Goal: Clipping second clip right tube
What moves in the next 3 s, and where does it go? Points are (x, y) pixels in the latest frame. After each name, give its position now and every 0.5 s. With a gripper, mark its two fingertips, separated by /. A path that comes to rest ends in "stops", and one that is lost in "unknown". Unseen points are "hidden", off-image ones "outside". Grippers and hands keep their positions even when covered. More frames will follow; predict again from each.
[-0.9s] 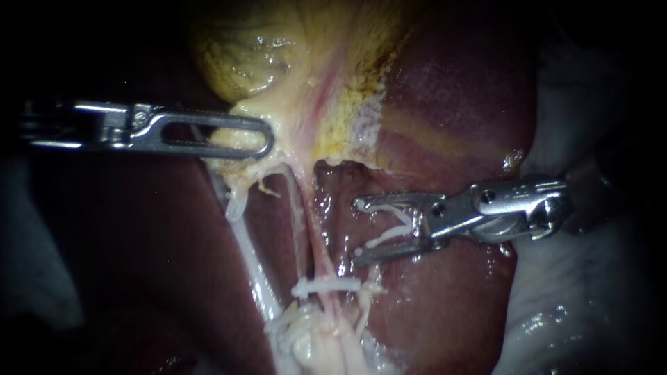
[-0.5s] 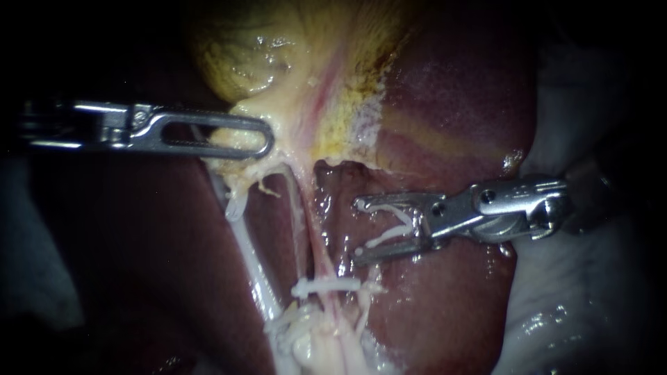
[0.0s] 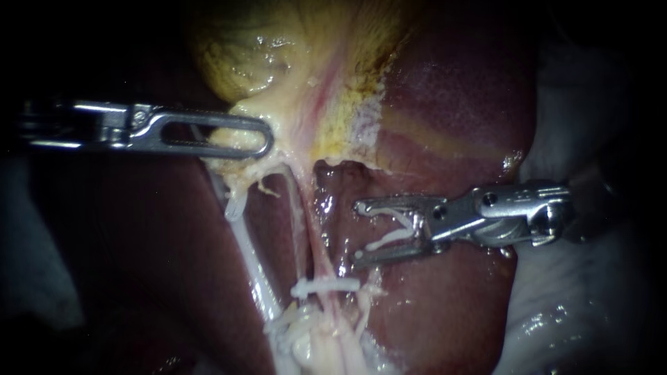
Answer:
white surgical clip: (389, 227) (378, 230) (360, 245) (331, 268) (310, 284) (305, 283) (303, 278)
right gripper: (354, 206)/(352, 260) (345, 211)/(341, 266) (327, 224)/(318, 279) (298, 246)/(291, 300) (276, 263)/(271, 315) (269, 267)/(265, 302) (266, 270)/(262, 283)

